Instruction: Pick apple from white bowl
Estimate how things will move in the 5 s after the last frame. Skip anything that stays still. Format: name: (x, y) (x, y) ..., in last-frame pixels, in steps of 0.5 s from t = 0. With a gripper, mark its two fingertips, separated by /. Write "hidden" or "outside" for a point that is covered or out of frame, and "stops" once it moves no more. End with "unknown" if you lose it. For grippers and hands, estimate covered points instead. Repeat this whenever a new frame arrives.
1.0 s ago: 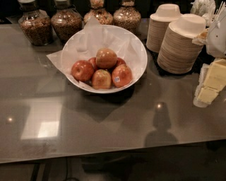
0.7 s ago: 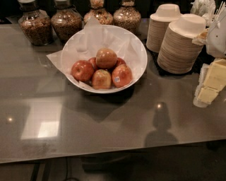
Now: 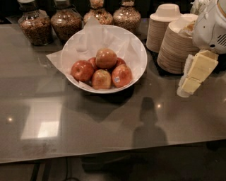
robot gripper: (183, 94)/(181, 34) (164, 88)/(162, 29) (153, 86)/(154, 28) (130, 79)/(132, 27) (116, 75)/(119, 29) (108, 73)/(111, 33) (102, 72)/(105, 38) (101, 72)/(104, 40) (102, 74)/(105, 43) (102, 73)/(105, 44) (101, 67)/(103, 46)

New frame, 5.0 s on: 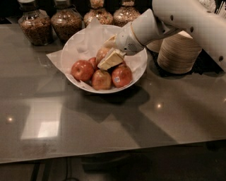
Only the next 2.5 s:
red-yellow apple: (106, 57) (106, 57) (106, 57) (106, 50) (108, 43) (109, 42)
robot gripper: (101, 67)/(103, 46) (100, 67)/(103, 47) (100, 67)/(103, 47) (102, 59)/(104, 37) (106, 54)/(104, 28) (108, 54)/(103, 26)

